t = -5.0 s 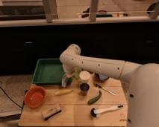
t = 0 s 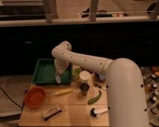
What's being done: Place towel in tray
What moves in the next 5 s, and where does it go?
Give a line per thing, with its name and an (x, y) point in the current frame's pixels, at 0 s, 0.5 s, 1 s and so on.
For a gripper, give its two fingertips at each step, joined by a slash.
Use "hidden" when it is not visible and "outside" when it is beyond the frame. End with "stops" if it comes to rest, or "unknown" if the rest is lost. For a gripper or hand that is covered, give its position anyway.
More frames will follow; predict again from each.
small grey towel: (58, 78) (58, 77) (57, 77) (57, 77) (57, 77) (56, 77) (56, 77) (56, 77) stops
robot's right gripper: (60, 73)/(59, 73) (59, 73)/(59, 73) (59, 73)/(58, 73) (58, 74)/(58, 73) (58, 74)/(57, 73) (57, 73)/(57, 73) (57, 73)/(56, 73) (57, 73)/(56, 73) (57, 73)/(56, 72) stops

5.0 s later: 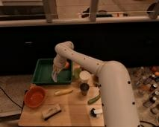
small grey towel: (54, 76) (55, 76) (55, 76) (56, 76) (57, 76) (57, 76) (58, 76) (58, 76) stops
robot's right gripper: (57, 74)/(55, 72) (57, 74)/(54, 72) (57, 74)/(54, 72) (58, 74)/(54, 72) (59, 75)/(54, 71) (60, 75)/(54, 70) (61, 75)/(55, 69) (63, 75)/(55, 69) (66, 75)/(55, 66) (69, 75)/(58, 65) (69, 75)/(58, 65)

